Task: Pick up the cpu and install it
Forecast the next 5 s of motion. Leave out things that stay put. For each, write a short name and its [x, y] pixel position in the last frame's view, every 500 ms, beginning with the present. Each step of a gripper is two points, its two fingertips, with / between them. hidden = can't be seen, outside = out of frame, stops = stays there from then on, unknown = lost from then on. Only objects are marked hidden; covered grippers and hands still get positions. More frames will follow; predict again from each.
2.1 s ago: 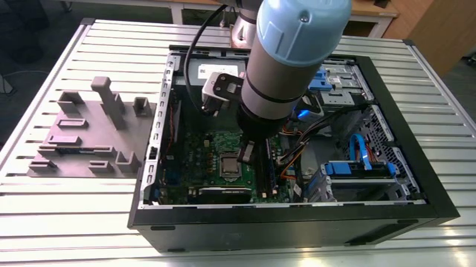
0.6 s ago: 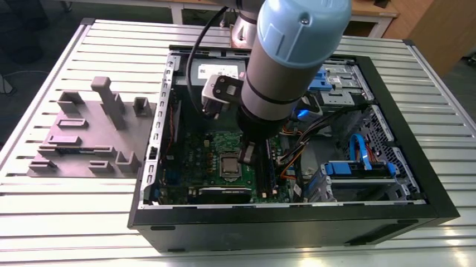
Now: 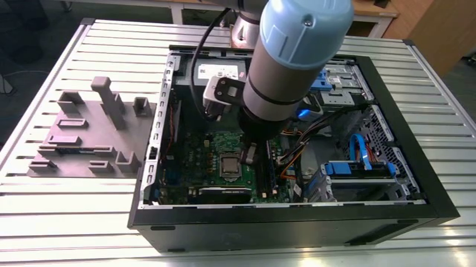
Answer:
gripper: [248, 153]/[248, 153] [249, 153]/[249, 154] [248, 154]/[248, 154] [248, 157]/[248, 157] [247, 160]/[247, 160] [247, 162]/[247, 162] [247, 165]/[247, 165] [247, 167]/[247, 167] [247, 169]/[247, 169] stops

